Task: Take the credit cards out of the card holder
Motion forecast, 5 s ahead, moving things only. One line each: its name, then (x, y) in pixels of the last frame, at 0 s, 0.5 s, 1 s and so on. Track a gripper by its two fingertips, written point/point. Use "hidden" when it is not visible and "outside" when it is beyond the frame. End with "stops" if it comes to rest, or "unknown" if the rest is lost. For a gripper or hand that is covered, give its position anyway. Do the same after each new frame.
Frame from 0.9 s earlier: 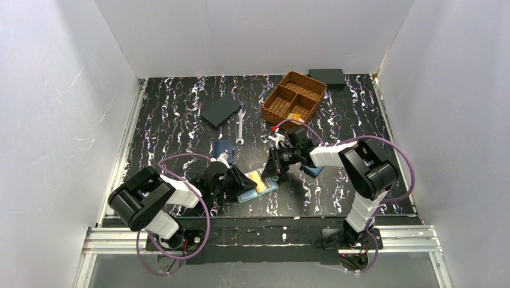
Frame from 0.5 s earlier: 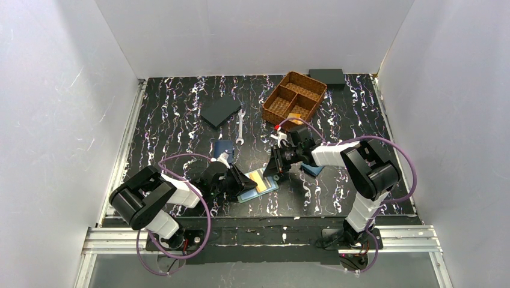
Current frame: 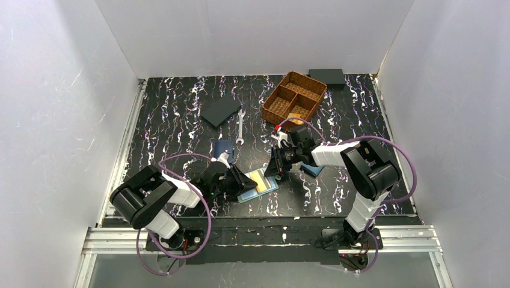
gold credit card with dark stripe: (259, 181) (257, 182) (256, 182) (256, 182) (256, 182) (255, 182) (252, 182) (254, 183) (258, 188) stops
robot's right gripper: (265, 174)/(266, 174) (263, 175)/(263, 175) (261, 176)/(261, 176) (261, 176)/(261, 176) (261, 176)/(263, 176) (265, 177)/(267, 174) (267, 180)/(267, 173) (273, 182)/(270, 168) (279, 192)/(272, 174) (277, 197)/(272, 188) (274, 192)/(273, 192)

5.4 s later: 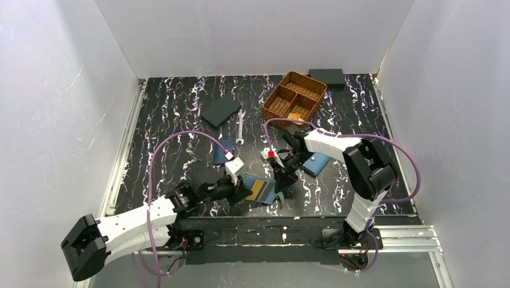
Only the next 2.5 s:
gold credit card with dark stripe: (257, 190) (252, 187) (256, 188) (261, 189) (266, 188) (268, 187)
robot's left gripper: (252, 191)/(252, 191) (243, 186)/(244, 186) (247, 188)/(248, 189) (257, 192)/(258, 192) (264, 191)/(264, 191) (258, 185)/(266, 189)
robot's right gripper: (274, 192)/(274, 191) (276, 190)/(276, 190) (279, 188)/(278, 182) (284, 186)/(279, 170) (277, 194)/(272, 186) (274, 187)/(274, 187)

